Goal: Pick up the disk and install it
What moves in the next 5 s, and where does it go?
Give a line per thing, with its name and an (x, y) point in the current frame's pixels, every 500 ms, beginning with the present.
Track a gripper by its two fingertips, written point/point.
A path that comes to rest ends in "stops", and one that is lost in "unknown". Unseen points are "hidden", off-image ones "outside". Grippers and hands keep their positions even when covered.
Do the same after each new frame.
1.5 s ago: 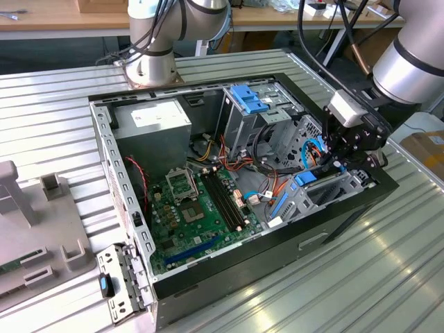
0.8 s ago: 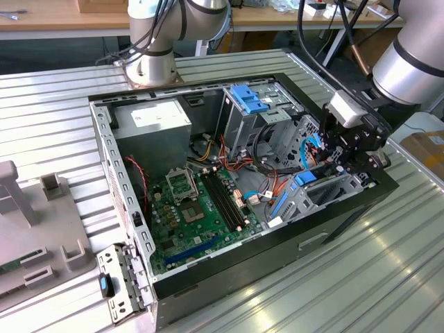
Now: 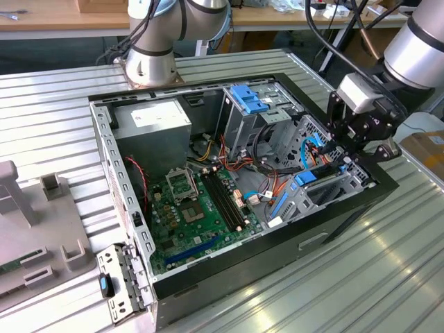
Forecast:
black two-finger gripper: (322, 152)/(334, 165) (322, 152)/(335, 165) (323, 152)/(335, 164) (323, 151)/(335, 163) (324, 150)/(335, 162) (325, 149)/(336, 161) (326, 147)/(337, 159) (327, 145)/(338, 158) (327, 144)/(338, 157) (327, 144)/(338, 157) (323, 143)/(334, 156)

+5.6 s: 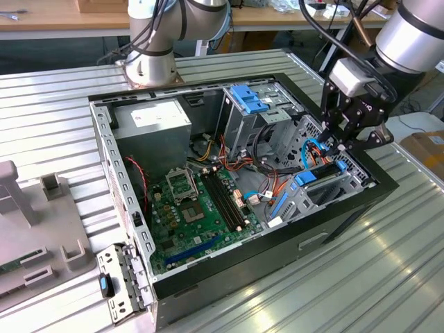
black two-finger gripper: (318, 141)/(329, 154) (317, 142)/(328, 156) (318, 145)/(326, 155) (319, 148)/(323, 153) (319, 149)/(323, 154) (318, 150)/(323, 155) (318, 151)/(322, 156) (318, 152)/(322, 156) (319, 153)/(323, 158) (320, 156)/(324, 160) (321, 158)/(325, 163)

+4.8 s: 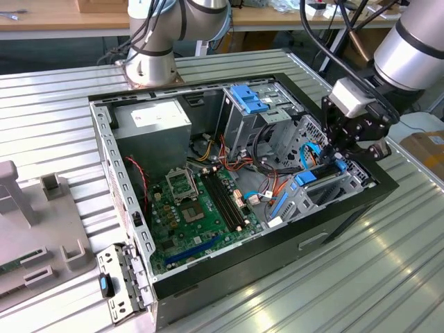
black two-finger gripper: (321, 157)/(325, 162) (321, 159)/(325, 164) (321, 161)/(325, 166) (320, 162)/(324, 167) (320, 163)/(324, 168) (319, 165)/(323, 169) (319, 165)/(323, 170) (319, 166)/(323, 171) (318, 165)/(324, 172) (318, 163)/(325, 171) (322, 157)/(329, 166)

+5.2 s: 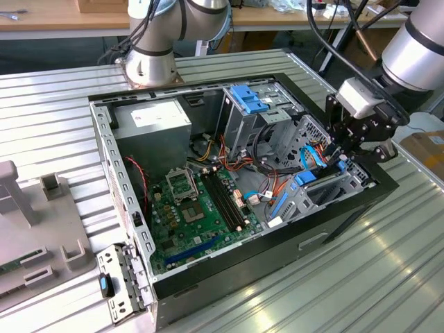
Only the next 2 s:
black two-finger gripper: (323, 155)/(330, 164) (326, 150)/(333, 160) (324, 148)/(332, 157) (323, 144)/(330, 153) (321, 138)/(329, 148)

